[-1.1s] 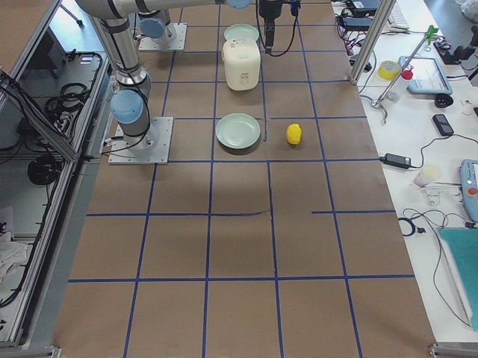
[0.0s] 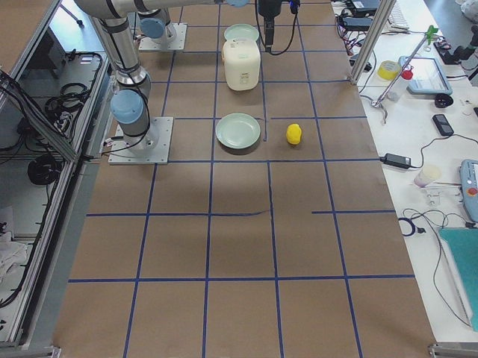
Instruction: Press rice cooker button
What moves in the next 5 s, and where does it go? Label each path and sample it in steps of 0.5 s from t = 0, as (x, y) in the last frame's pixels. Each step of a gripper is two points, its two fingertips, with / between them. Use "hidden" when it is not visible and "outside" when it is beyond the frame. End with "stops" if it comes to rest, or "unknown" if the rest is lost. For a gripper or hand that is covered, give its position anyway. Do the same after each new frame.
cream rice cooker lid: (241, 51) (241, 51) (241, 51) (241, 51) (241, 51) (241, 51) (241, 51) (241, 51) (241, 47) (240, 39) (240, 32)
black robot gripper: (267, 51)/(270, 51) (267, 52)/(270, 52) (267, 52)/(270, 52) (267, 53)/(270, 53) (264, 54)/(266, 54) (255, 55)/(258, 55) (247, 55)/(250, 55) (243, 57)/(245, 57) (244, 56)/(246, 56) (250, 53)/(252, 53) (257, 49)/(259, 49)

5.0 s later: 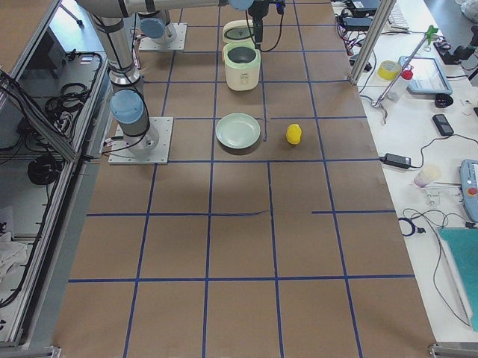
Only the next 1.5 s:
black robot gripper: (257, 49)/(259, 49) (262, 50)/(265, 50) (268, 52)/(270, 52) (270, 52)/(273, 52)

